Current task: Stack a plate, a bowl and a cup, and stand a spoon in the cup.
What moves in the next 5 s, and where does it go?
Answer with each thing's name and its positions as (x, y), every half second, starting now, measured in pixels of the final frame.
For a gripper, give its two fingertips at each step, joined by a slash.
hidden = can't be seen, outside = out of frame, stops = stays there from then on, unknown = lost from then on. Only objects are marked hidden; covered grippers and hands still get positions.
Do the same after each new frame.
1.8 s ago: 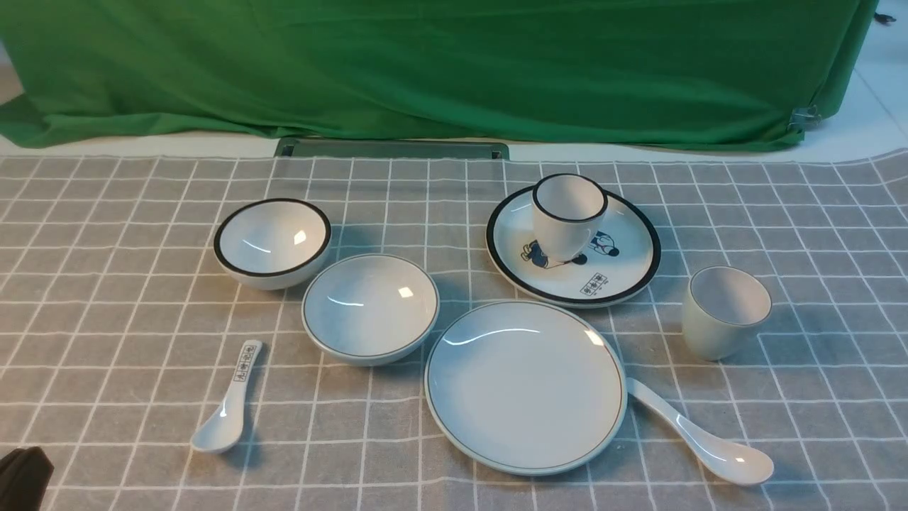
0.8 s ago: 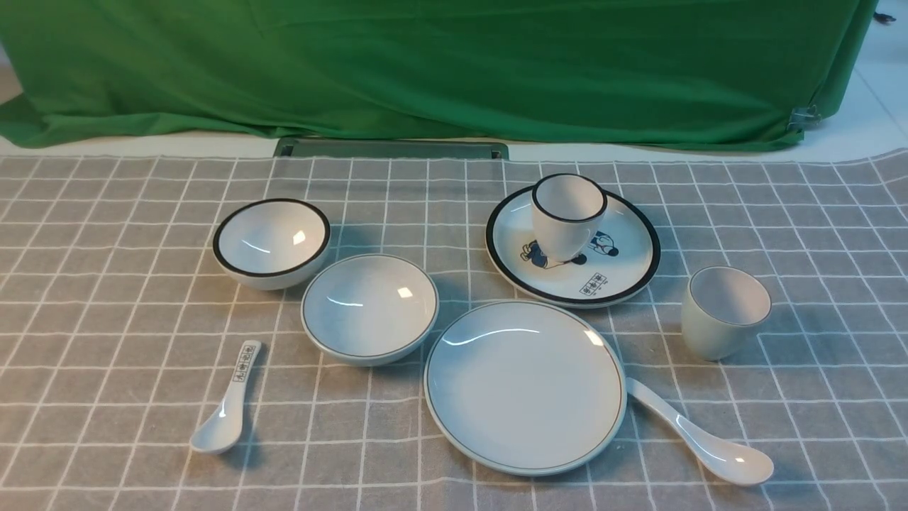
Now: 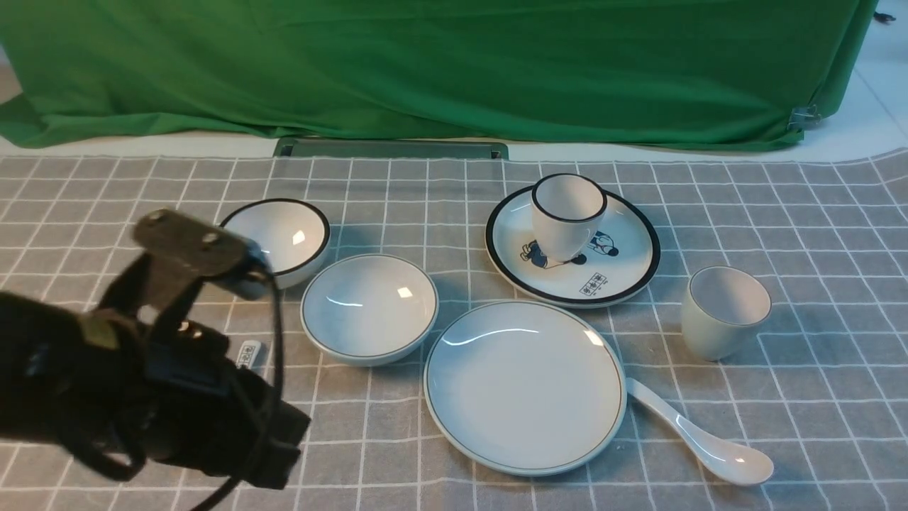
white bowl with thin rim line: (370, 309) (370, 309) (370, 309) (366, 303) (414, 309) (503, 344) (519, 364) stops
plain white cup: (725, 312) (725, 312) (725, 312) (725, 312) (725, 312) (725, 312) (725, 312) (728, 311) (732, 308) (736, 305) (611, 338)
robot's left gripper: (297, 430)/(299, 431) (346, 405)/(348, 407) (366, 333)/(380, 364) (377, 340)/(384, 374) (388, 349)/(388, 351) (537, 414)/(537, 417) (543, 424)/(546, 448) (533, 273)/(562, 310) (322, 437)/(323, 438) (277, 450)/(278, 452) (278, 457)/(279, 458)
robot's right gripper: outside outside outside outside outside outside outside (763, 371)/(809, 342) (680, 286)/(717, 268) (686, 309)/(693, 305) (507, 344)/(514, 338)

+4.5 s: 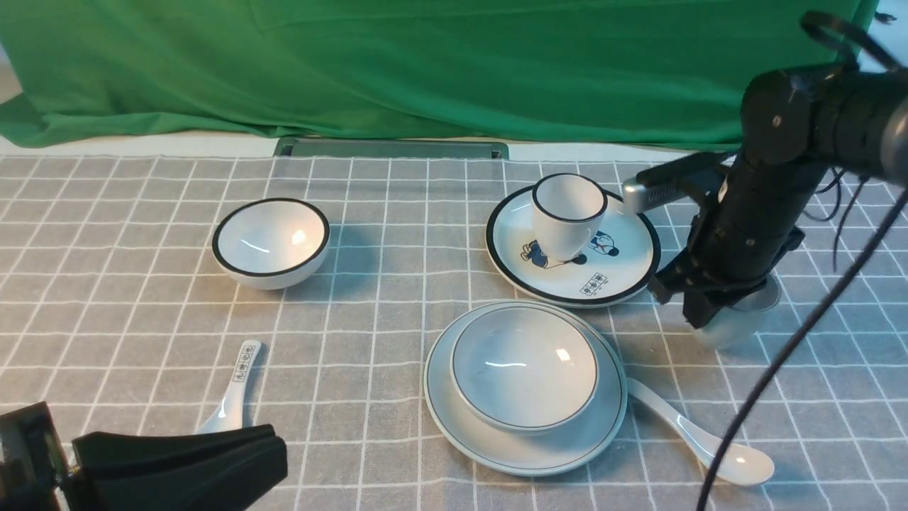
plain white cup: (736, 305) (611, 338) (541, 352) (533, 354) stops
plain white spoon: (704, 436) (704, 436) (704, 436) (704, 436) (704, 436) (705, 436) (672, 387) (587, 264) (515, 277) (514, 303) (515, 311)
robot's left gripper: (277, 450)/(278, 452) (278, 457)/(279, 458) (279, 474)/(280, 476) (279, 480)/(280, 482) (279, 481)/(280, 483) (279, 481)/(280, 482) (279, 481)/(280, 482) (279, 480)/(280, 482) (278, 480)/(279, 482) (278, 481)/(279, 482) (277, 452)/(279, 454)
robot's right gripper: (686, 309)/(693, 305) (507, 344)/(514, 338) (487, 364)/(495, 357) (473, 342)/(518, 307) (689, 387)/(720, 355) (639, 420)/(665, 391) (658, 411)/(668, 401) (570, 201)/(590, 192) (496, 228)/(514, 219) (497, 258)/(518, 246) (487, 264)/(528, 240)

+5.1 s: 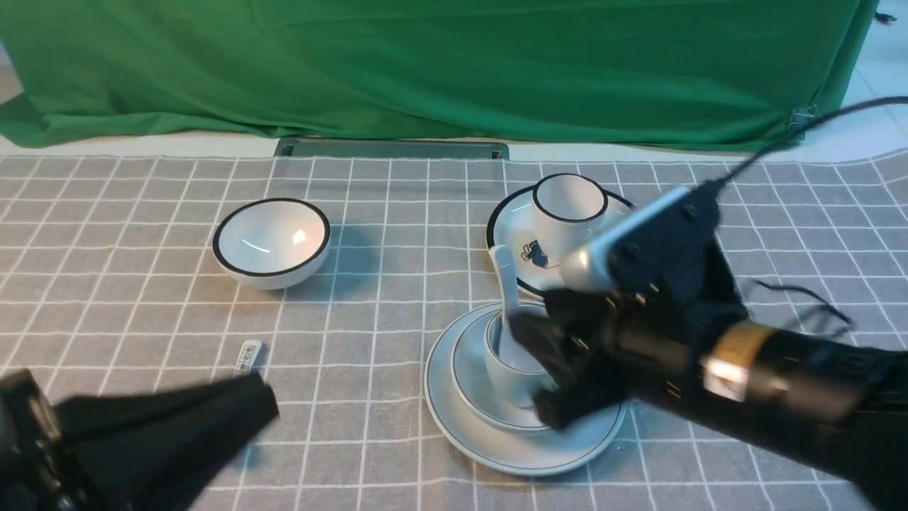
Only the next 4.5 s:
robot's left gripper: (270, 404)/(272, 406) (253, 415)/(254, 417) (283, 498)/(284, 500) (284, 500)/(285, 502) (284, 501)/(285, 502) (284, 502)/(285, 504) (217, 442)/(219, 444) (35, 428)/(37, 428) (53, 468)/(56, 468) (51, 466)/(54, 466)
robot's right gripper: (510, 297)/(545, 273) (696, 424)/(701, 419) (730, 388)/(737, 381) outside outside outside outside stops

